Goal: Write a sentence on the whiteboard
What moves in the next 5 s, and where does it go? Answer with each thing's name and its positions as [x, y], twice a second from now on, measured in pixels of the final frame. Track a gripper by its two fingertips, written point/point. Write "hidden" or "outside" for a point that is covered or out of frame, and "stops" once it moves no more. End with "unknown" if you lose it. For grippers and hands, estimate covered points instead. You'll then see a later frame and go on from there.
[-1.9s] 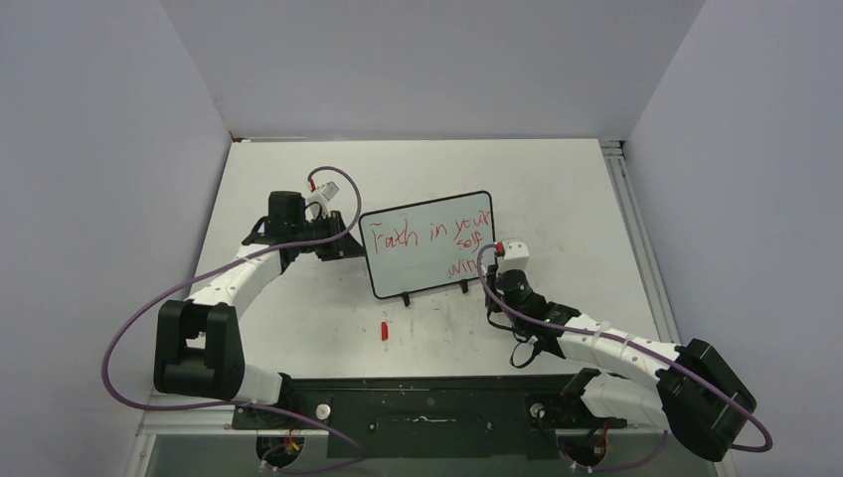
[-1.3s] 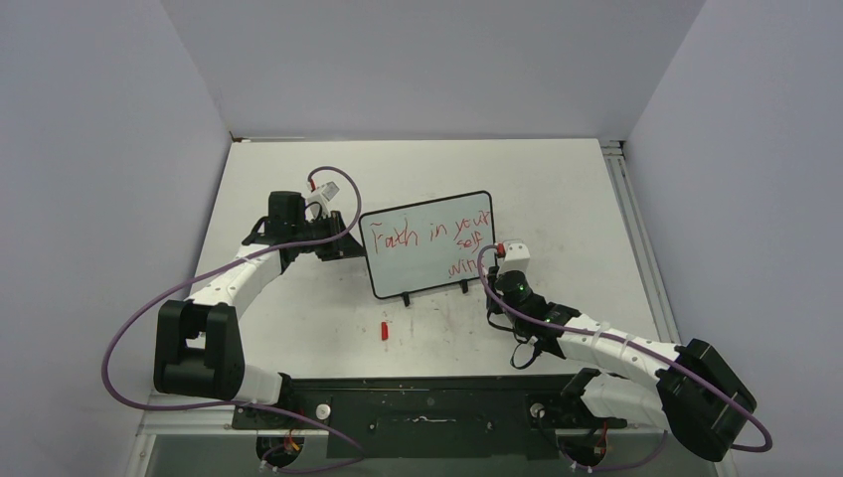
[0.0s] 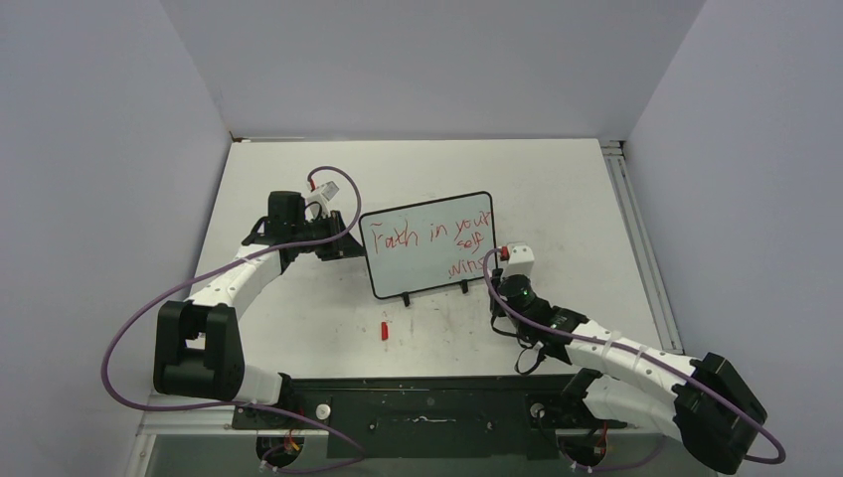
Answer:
white marker pen: [497, 279] [495, 281] [498, 280] [501, 279] [504, 278] [504, 272] [504, 265] [512, 260] [515, 257] [510, 259] [493, 266]
robot's left gripper: [364, 251]/[366, 251] [364, 251]/[366, 251] [364, 251]/[366, 251] [364, 251]/[366, 251] [359, 250]/[370, 248] [329, 231]/[352, 233] [349, 288]/[375, 291] [370, 326]/[393, 328] [376, 333]/[387, 334] [380, 331]/[385, 331] [381, 318]/[385, 320]
robot's right gripper: [491, 289]/[497, 289] [491, 292]/[497, 291] [492, 292]/[497, 291] [492, 293]/[497, 292] [497, 281]/[502, 281] [495, 275]/[501, 274] [498, 263]/[504, 262] [506, 255]/[512, 254] [507, 255]/[513, 254] [504, 257]/[509, 255] [489, 269]/[494, 267]

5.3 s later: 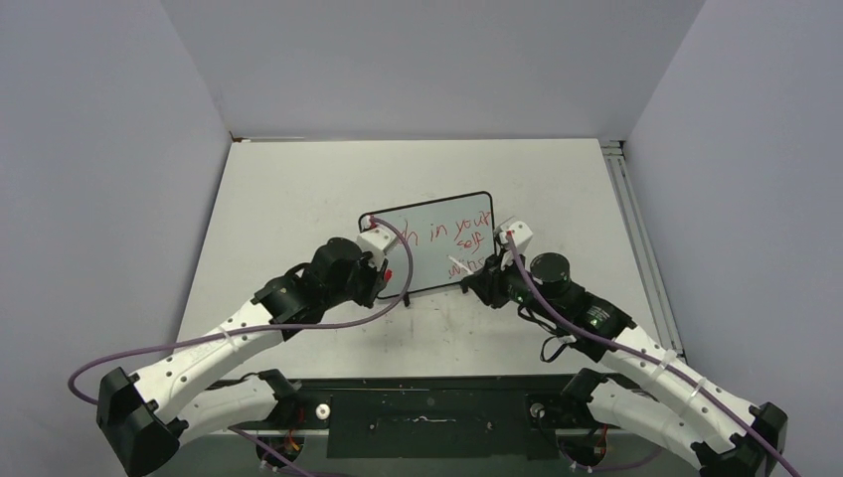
white marker pen: [474, 274] [451, 313] [452, 333] [452, 334] [452, 335] [450, 335] [449, 337] [447, 340] [443, 346] [436, 348] [430, 345]
red marker cap: [387, 277] [406, 312] [413, 330] [415, 335] [416, 339] [416, 339] [416, 341] [417, 344] [419, 350] [411, 351] [404, 347]
robot's left gripper: [382, 281]/[386, 283] [399, 313]/[401, 317] [408, 330]/[409, 335] [410, 334]/[410, 339] [411, 336]/[411, 342] [411, 337]/[412, 342] [411, 337]/[412, 343] [413, 340]/[413, 345] [415, 347]/[415, 353] [407, 350]/[407, 355] [404, 314]/[411, 347]
robot's right gripper: [465, 278]/[469, 275] [451, 318]/[453, 314] [455, 338]/[457, 334] [456, 339]/[458, 336] [455, 339]/[457, 335] [455, 340]/[457, 336] [454, 342]/[455, 338] [451, 345]/[452, 341] [443, 353]/[444, 350] [434, 357]/[435, 354] [431, 353]/[432, 349]

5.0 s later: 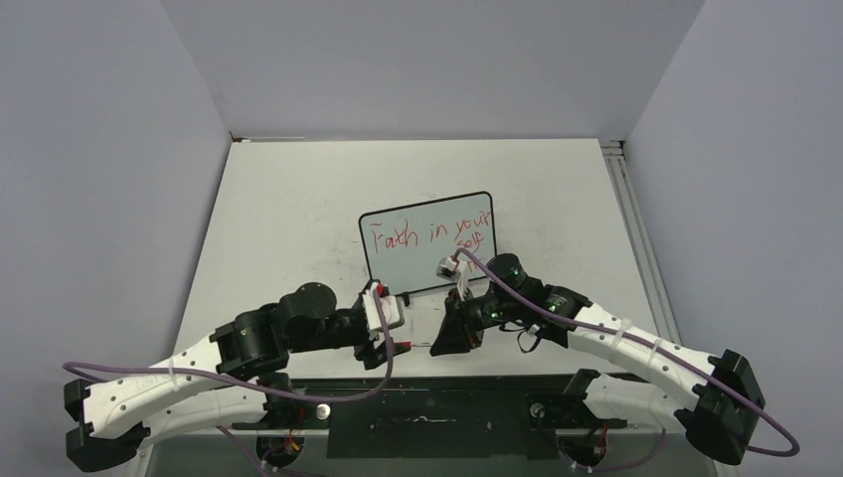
white marker pen: [429, 345] [422, 301] [428, 286] [426, 283] [424, 282] [423, 282] [421, 280] [419, 279] [418, 278] [421, 277] [426, 276]
red marker cap: [403, 347] [399, 292] [402, 273] [402, 269] [400, 269] [400, 270] [400, 268] [398, 268] [397, 268] [399, 266] [404, 265]
robot's left gripper: [402, 312]/[410, 345] [374, 252]/[396, 267] [388, 252]/[403, 261] [394, 254]/[402, 260] [396, 254]/[399, 256] [399, 255]/[400, 256] [398, 255]/[400, 256] [397, 254]/[398, 255] [396, 254]/[397, 255] [401, 251]/[402, 252] [405, 253]/[406, 254]
robot's right gripper: [431, 352]/[432, 348] [427, 311]/[429, 308] [426, 294]/[427, 290] [424, 292]/[425, 288] [423, 292]/[424, 288] [422, 293]/[423, 289] [419, 289]/[421, 286] [415, 285]/[416, 282] [414, 284]/[415, 280] [415, 282]/[417, 277] [422, 278]/[423, 274]

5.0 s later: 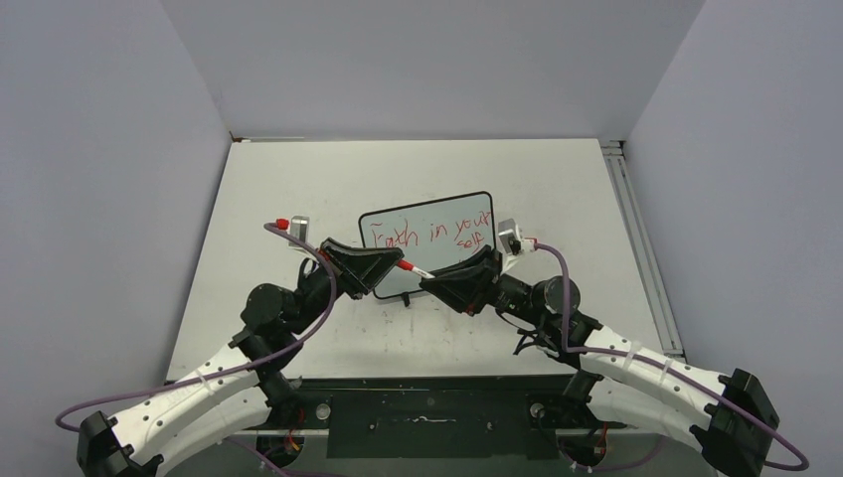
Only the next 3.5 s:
white marker pen: [427, 275] [442, 261] [453, 271] [460, 313] [471, 332] stops
red marker cap: [404, 265] [423, 247] [435, 257] [441, 302] [451, 319] stops
robot's left gripper: [405, 253]/[406, 254] [405, 254]/[413, 260] [343, 226]/[367, 231] [306, 250]/[339, 249] [294, 248]/[331, 245] [275, 255]/[315, 246] [260, 251]/[301, 238] unknown
robot's right gripper: [422, 278]/[423, 273] [429, 261]/[431, 258] [448, 275]/[452, 272] [453, 326]/[457, 324] [463, 329]/[477, 326] [471, 287]/[507, 283] [555, 237]/[594, 248] unknown

